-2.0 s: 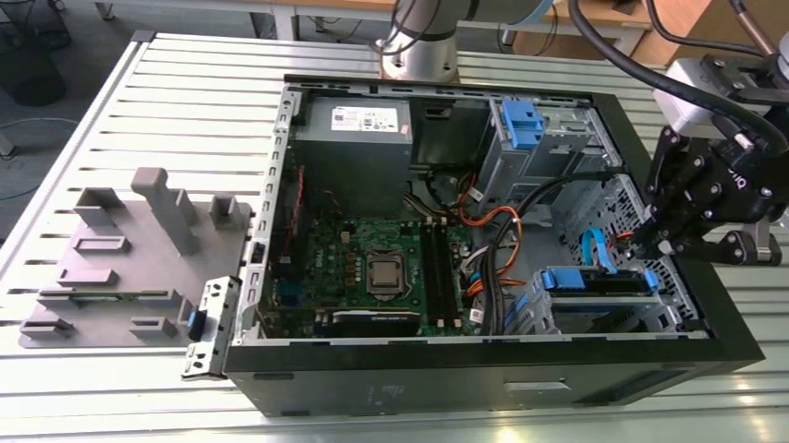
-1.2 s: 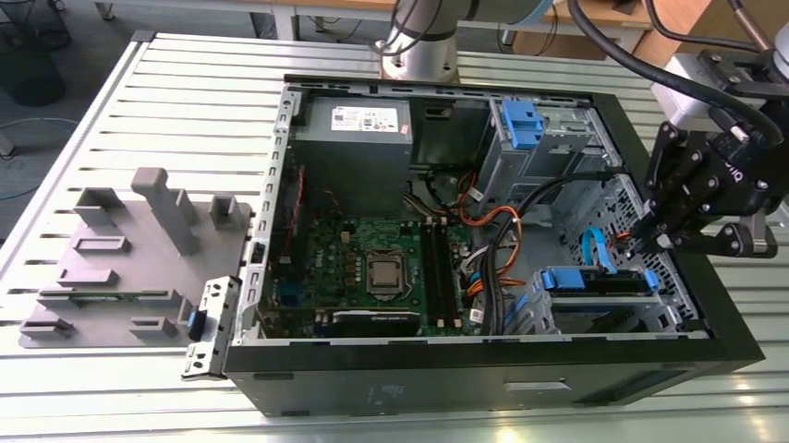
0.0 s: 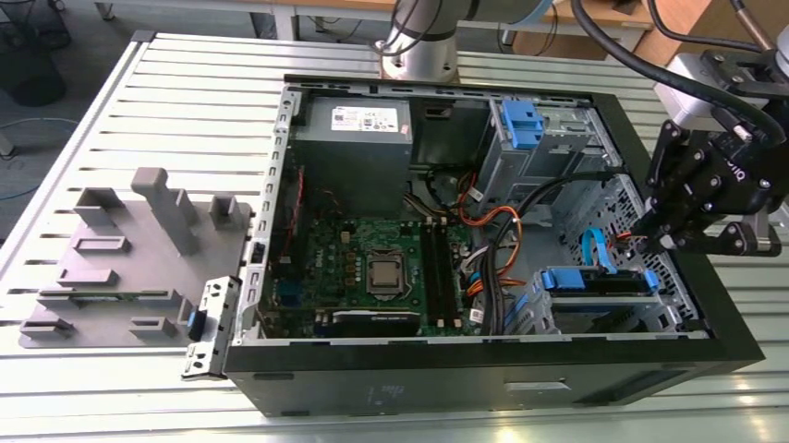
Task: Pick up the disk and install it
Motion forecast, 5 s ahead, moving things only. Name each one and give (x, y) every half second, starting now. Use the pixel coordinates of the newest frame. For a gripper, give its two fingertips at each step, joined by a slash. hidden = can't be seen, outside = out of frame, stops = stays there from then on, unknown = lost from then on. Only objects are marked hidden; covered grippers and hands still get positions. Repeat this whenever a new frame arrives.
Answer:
gripper: (641, 235)/(647, 248) (639, 229)/(650, 254) (642, 230)/(652, 255) (648, 232)/(659, 256) (654, 235)/(665, 259) (655, 237)/(667, 261) (655, 238)/(667, 262) (655, 238)/(667, 262) (658, 245)/(663, 255) stops

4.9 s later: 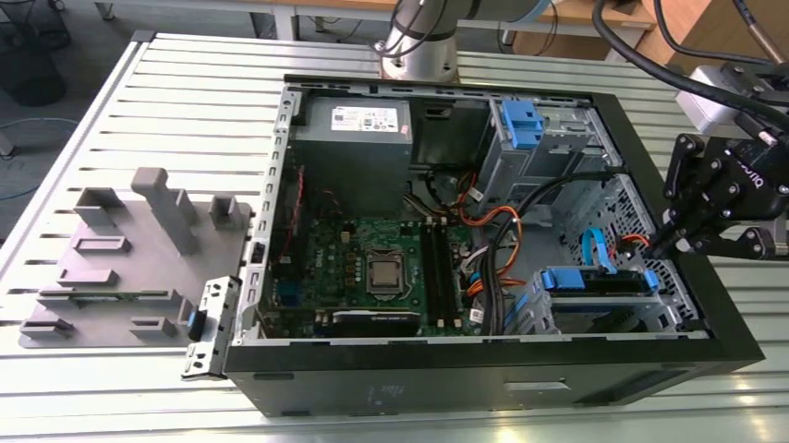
black power connector with orange wires: (627, 247) (627, 247) (625, 248) (620, 249) (616, 250) (615, 250) (615, 251) stops
gripper: (658, 245)/(663, 255) (659, 247)/(662, 253) (652, 247)/(655, 253) (643, 247)/(646, 253) (638, 249)/(640, 255) (638, 249)/(640, 255) (638, 252)/(640, 258) (638, 257)/(640, 263) (637, 261)/(640, 267) (637, 263)/(640, 269) (638, 267)/(641, 273)

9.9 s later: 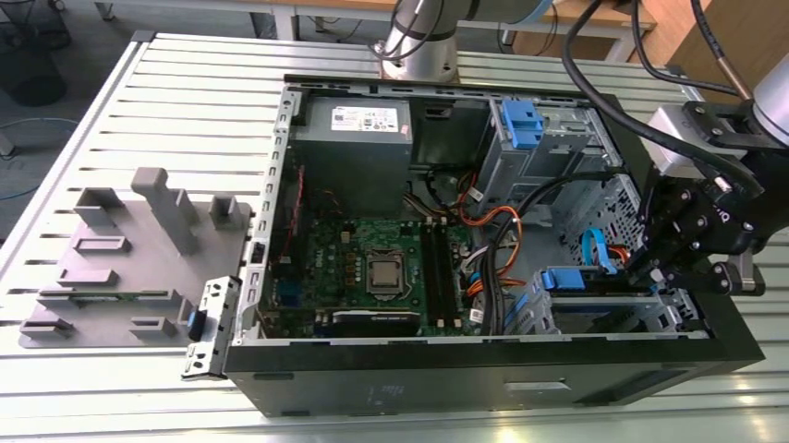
gripper: (633, 269)/(639, 282) (635, 272)/(638, 279) (635, 272)/(638, 279) (635, 272)/(638, 278) (637, 270)/(640, 276) (634, 265)/(637, 271) stops

